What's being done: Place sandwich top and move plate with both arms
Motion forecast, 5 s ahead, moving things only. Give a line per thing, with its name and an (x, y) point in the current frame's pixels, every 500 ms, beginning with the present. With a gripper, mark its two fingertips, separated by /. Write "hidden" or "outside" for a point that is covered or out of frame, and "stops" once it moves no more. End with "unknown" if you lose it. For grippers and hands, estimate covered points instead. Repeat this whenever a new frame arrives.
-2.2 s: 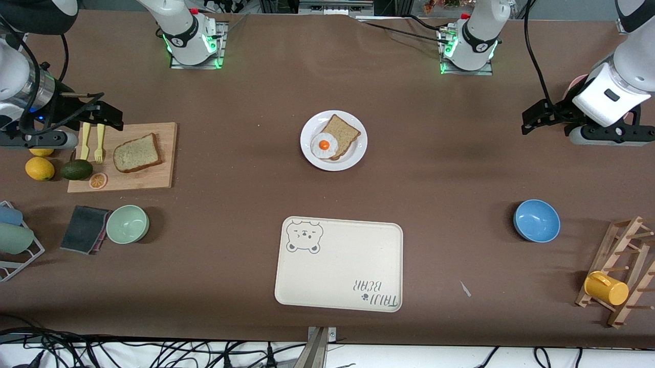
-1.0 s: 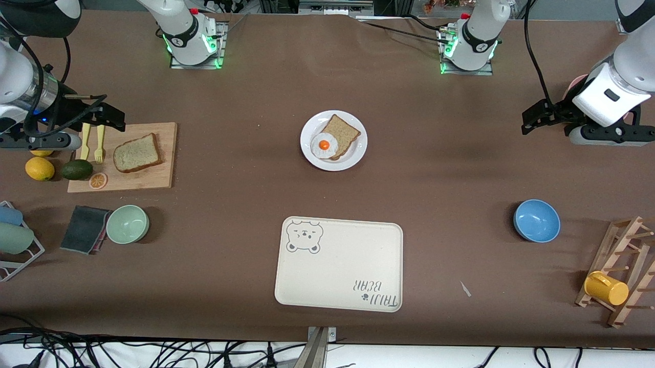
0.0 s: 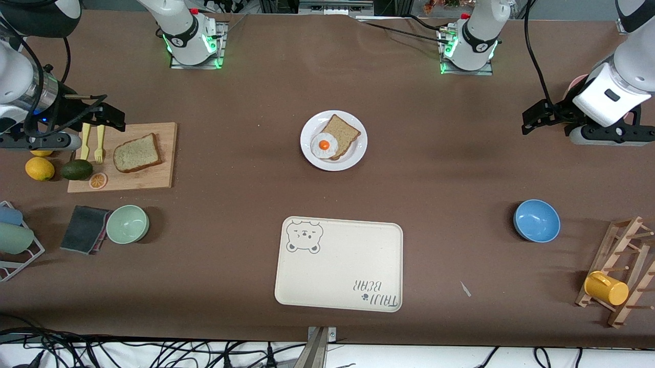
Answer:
top bread slice: (137, 153) (137, 153) (137, 153) (137, 153) (137, 153) (137, 153) (137, 153) hidden hidden (217, 153) (282, 145)
robot's right gripper: (83, 128)/(122, 128) (84, 128)/(124, 128) (123, 153)/(159, 150) (134, 150)/(165, 147) (138, 149)/(166, 144) (148, 149)/(164, 147) (151, 150)/(154, 149) (146, 147)/(148, 146) (155, 145)/(157, 145) (227, 137)/(229, 137) (301, 133)/(303, 133)

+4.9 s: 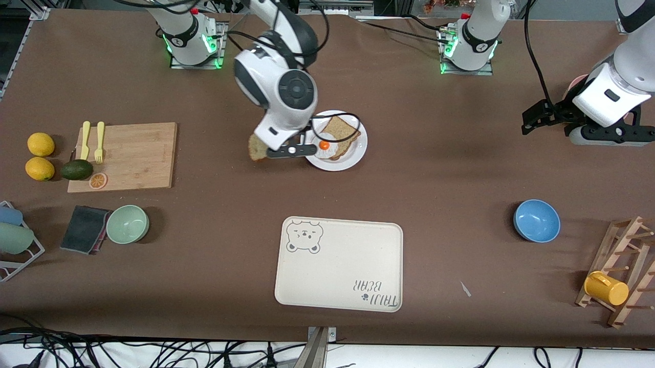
top bread slice: (272, 146) (309, 144) (329, 142) stops
robot's left gripper: (524, 130)/(563, 132) (524, 130)/(563, 132) (524, 130)/(563, 132) (524, 130)/(563, 132) (524, 131)/(563, 132) (519, 135)/(558, 136) (506, 136)/(543, 139) (469, 134)/(500, 139) (431, 141)/(454, 143) (401, 156)/(415, 159) (380, 154)/(390, 162)
robot's right gripper: (285, 133)/(287, 133) (327, 134)/(329, 134) (342, 129)/(344, 129) (335, 136)/(354, 137) (278, 153)/(310, 153) (190, 172)/(226, 168) (101, 146)/(139, 145) (69, 109)/(109, 109) (69, 114)/(109, 114) (65, 123)/(106, 122) (69, 126)/(109, 126)

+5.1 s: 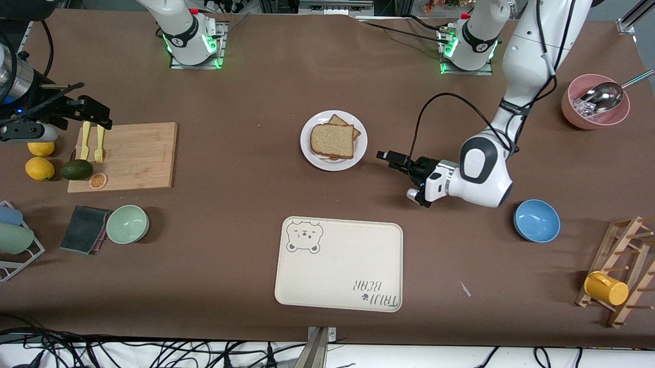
top bread slice: (333, 141) (333, 141) (333, 141) (331, 141) (330, 140) (330, 140) (332, 148) (333, 168) (345, 198) (365, 232) (380, 259)
white round plate: (334, 140) (334, 140) (334, 140) (333, 140) (332, 139) (332, 139) (334, 148) (334, 168) (344, 198) (362, 232) (376, 258)
bottom bread slice: (338, 137) (338, 137) (338, 137) (338, 137) (336, 136) (336, 136) (338, 143) (338, 163) (348, 193) (363, 225) (375, 251)
robot's left gripper: (377, 154)/(388, 163) (369, 146)/(378, 157) (357, 145)/(365, 155) (357, 146)/(360, 150) (357, 147)/(358, 148) (356, 146)/(357, 147) (362, 153)/(363, 154) (361, 171)/(361, 171) (375, 198)/(375, 198) (398, 226)/(398, 226) (410, 248)/(410, 248)

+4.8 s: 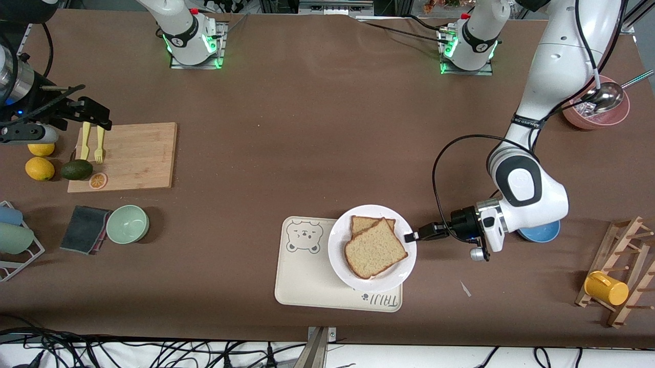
top bread slice: (376, 249) (385, 272) (386, 286) (363, 280) (347, 268) (344, 262) stops
white round plate: (372, 248) (381, 271) (382, 283) (360, 278) (345, 265) (342, 260) stops
bottom bread slice: (372, 241) (380, 263) (380, 275) (359, 271) (345, 259) (343, 254) stops
robot's left gripper: (406, 239)/(406, 239) (414, 257)/(414, 257) (417, 271)/(417, 271) (390, 265)/(390, 265) (375, 255)/(375, 255) (370, 252)/(371, 252) (369, 255)/(375, 257) (377, 254)/(391, 259) (392, 250)/(412, 259) (421, 242)/(444, 255) (450, 217)/(478, 233)

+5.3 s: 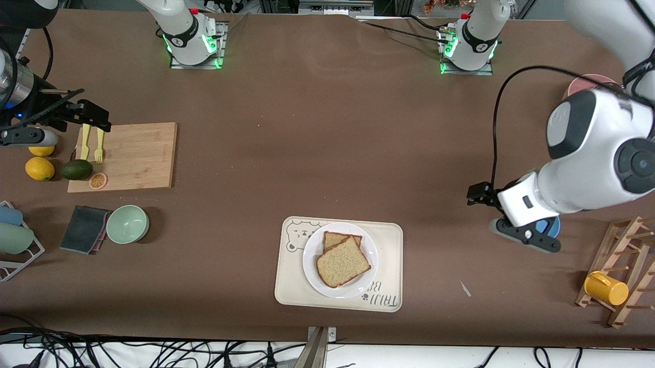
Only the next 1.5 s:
robot's left gripper: (470, 201)/(503, 215) (496, 163)/(535, 175) (514, 148)/(554, 153) (509, 140)/(549, 144)

